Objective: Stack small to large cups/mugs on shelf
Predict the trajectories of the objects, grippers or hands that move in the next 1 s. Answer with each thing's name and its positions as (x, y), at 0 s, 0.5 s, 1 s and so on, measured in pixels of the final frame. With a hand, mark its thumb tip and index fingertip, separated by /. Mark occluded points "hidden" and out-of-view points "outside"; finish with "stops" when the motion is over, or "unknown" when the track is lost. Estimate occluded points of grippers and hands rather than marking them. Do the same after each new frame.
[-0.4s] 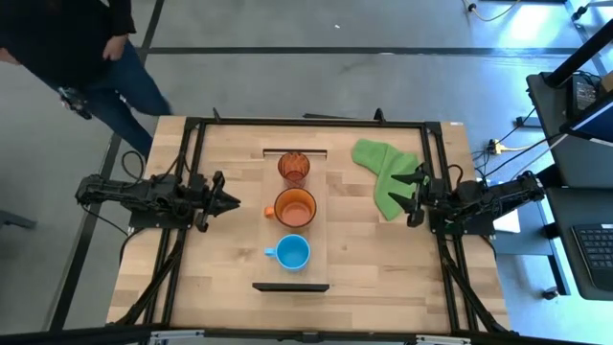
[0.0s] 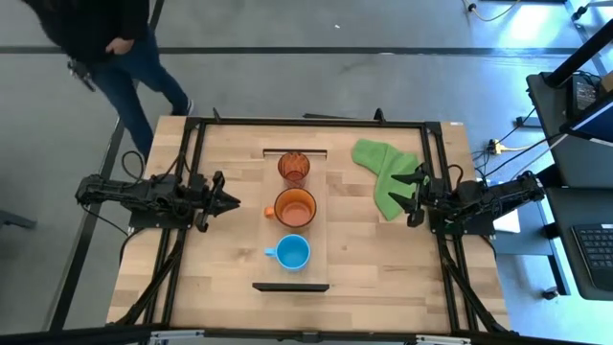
person's hand: (106, 50)/(115, 54) (87, 41)/(95, 44) outside

